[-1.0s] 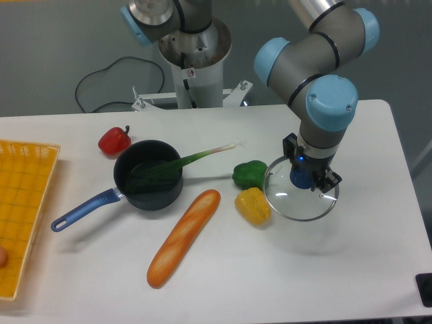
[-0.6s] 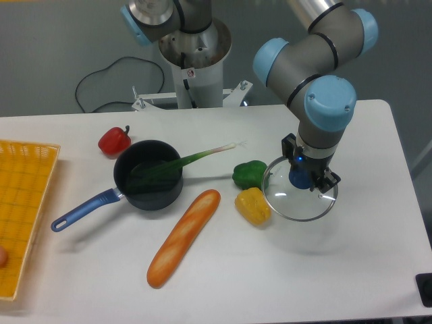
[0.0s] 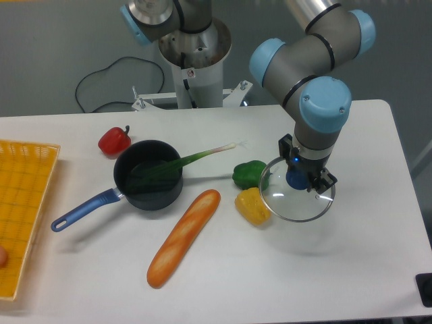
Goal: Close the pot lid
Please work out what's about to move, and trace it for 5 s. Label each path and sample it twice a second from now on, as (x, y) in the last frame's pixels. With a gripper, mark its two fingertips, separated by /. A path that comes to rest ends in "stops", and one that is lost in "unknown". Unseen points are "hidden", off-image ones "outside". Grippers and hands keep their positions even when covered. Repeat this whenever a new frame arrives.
glass lid with blue knob: (297, 190) (283, 194) (265, 196) (240, 182) (216, 169) (192, 160) (169, 156) (160, 154) (155, 157) (152, 162) (152, 163)
gripper: (309, 185)/(296, 173) (295, 189)/(282, 177) (276, 190)/(263, 178) (257, 184)/(244, 171) (230, 166)/(219, 153) (194, 158)/(184, 145) (171, 154)/(161, 142) (164, 154)/(154, 142) (160, 155)/(149, 144) (155, 162)/(145, 151) (156, 162)/(145, 150)

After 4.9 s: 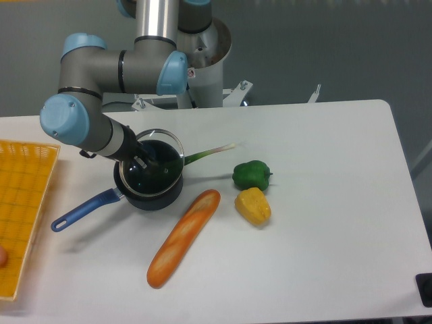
gripper: (156, 162)/(145, 150) (155, 162)/(144, 151) (155, 163)/(143, 150) (155, 164)/(143, 151) (155, 164)/(143, 151) (155, 165)/(143, 152) (155, 168)/(143, 154) (156, 169)/(142, 154) (157, 169)/(141, 152) (165, 175)/(141, 152) (195, 175)/(166, 153)

